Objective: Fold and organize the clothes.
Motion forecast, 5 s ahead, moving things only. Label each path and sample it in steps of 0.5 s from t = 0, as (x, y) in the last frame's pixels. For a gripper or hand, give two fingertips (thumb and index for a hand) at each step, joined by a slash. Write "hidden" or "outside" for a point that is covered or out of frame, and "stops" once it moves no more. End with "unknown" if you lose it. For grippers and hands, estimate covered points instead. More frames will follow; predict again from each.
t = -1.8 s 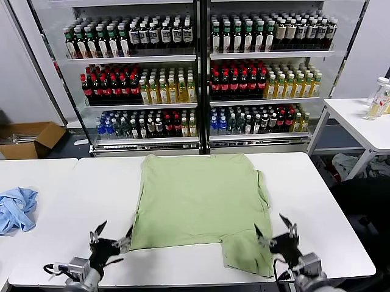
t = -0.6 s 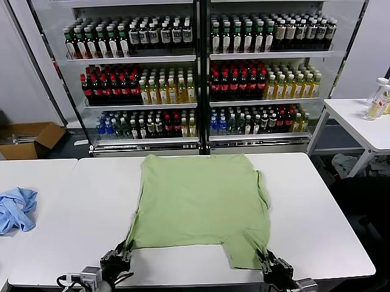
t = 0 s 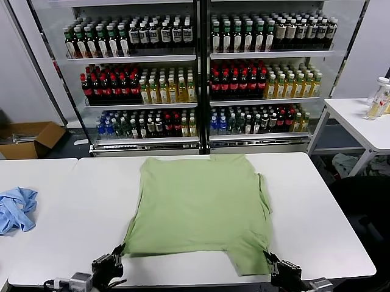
green polo shirt: (201, 210) (196, 221) (196, 211) (195, 202) (196, 202) (196, 202) (195, 202) (193, 204) (192, 213) (191, 222) (191, 224)
robot's left gripper: (120, 249)/(122, 249) (106, 255)/(108, 255) (114, 224)/(115, 224) (122, 207)/(123, 207) (119, 204)/(130, 205) (112, 219)/(136, 221) (118, 229)/(131, 231) (123, 234)/(124, 234) (113, 252)/(115, 252) (107, 227)/(125, 230) (104, 198)/(127, 202)
robot's right gripper: (266, 253)/(265, 254) (266, 252)/(264, 252) (260, 218)/(258, 218) (255, 209)/(253, 209) (264, 210)/(252, 213) (274, 220)/(251, 225) (266, 228)/(254, 230) (262, 234)/(260, 234) (267, 245)/(263, 246) (273, 217)/(254, 222) (259, 173)/(237, 176)

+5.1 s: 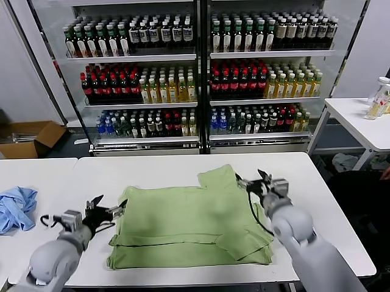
green polo shirt: (191, 224) (191, 224) (191, 224) (189, 223) (187, 222) (186, 225) (186, 233) (184, 235) (183, 236) (183, 236) (179, 236)
human hand: (385, 178)/(380, 179) (386, 169)/(381, 170) (389, 153)/(386, 150) (385, 161)/(382, 156) (381, 169)/(378, 161) (380, 175)/(376, 165) (384, 179)/(376, 166) (384, 180)/(377, 169) (384, 181)/(378, 171) (386, 182)/(381, 174) (389, 178)/(387, 176)
robot's left gripper: (104, 194)/(127, 197) (110, 187)/(130, 190) (112, 187)/(131, 190) (119, 190)/(130, 192) (123, 190)/(124, 191) (120, 191)/(121, 191) (117, 211)/(118, 212) (113, 223)/(116, 224) (106, 224)/(123, 226) (102, 236)/(123, 232) (110, 237)/(117, 235)
robot's right gripper: (256, 168)/(234, 171) (244, 163)/(225, 165) (237, 165)/(218, 167) (230, 167)/(222, 168) (228, 168)/(227, 168) (237, 165)/(236, 165) (246, 187)/(245, 187) (249, 214)/(246, 214) (261, 218)/(244, 222) (268, 218)/(244, 224) (269, 218)/(244, 224)

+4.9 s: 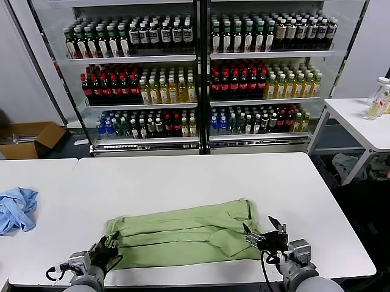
green polo shirt: (183, 236) (161, 235) (140, 234) (141, 234) (149, 235) (154, 235) (154, 235) (154, 235) (150, 233) (128, 226) (105, 218)
robot's left gripper: (109, 237)/(118, 235) (89, 228)/(91, 228) (67, 208)/(69, 208) (154, 212)/(155, 212) (180, 203)/(189, 203) (120, 218)/(144, 215) (102, 231)/(126, 227) (115, 234)/(127, 232) (117, 228)/(119, 228) (45, 200)/(47, 199) (126, 207)/(128, 206)
robot's right gripper: (269, 218)/(244, 224) (271, 215)/(246, 221) (274, 214)/(248, 219) (276, 214)/(250, 219) (274, 212)/(249, 217) (274, 213)/(249, 219) (276, 213)/(251, 218) (277, 213)/(252, 218) (278, 212)/(253, 218) (278, 212)/(253, 217) (282, 212)/(256, 217)

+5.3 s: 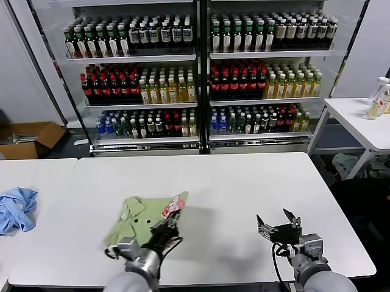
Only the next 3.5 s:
green polo shirt: (146, 221) (170, 224) (171, 224) (171, 224) (171, 223) (198, 215) (205, 217) (206, 217)
robot's left gripper: (177, 209)/(179, 209) (170, 189)/(183, 189) (110, 190)/(136, 190) (95, 193)/(122, 193) (91, 190)/(119, 191) (97, 183)/(125, 186) (106, 179)/(135, 185) (111, 169)/(140, 179)
robot's right gripper: (283, 211)/(258, 216) (278, 204)/(253, 209) (240, 207)/(217, 213) (217, 221)/(201, 224) (206, 219)/(203, 219) (234, 199)/(232, 199) (255, 196)/(244, 199) (285, 168)/(260, 175)

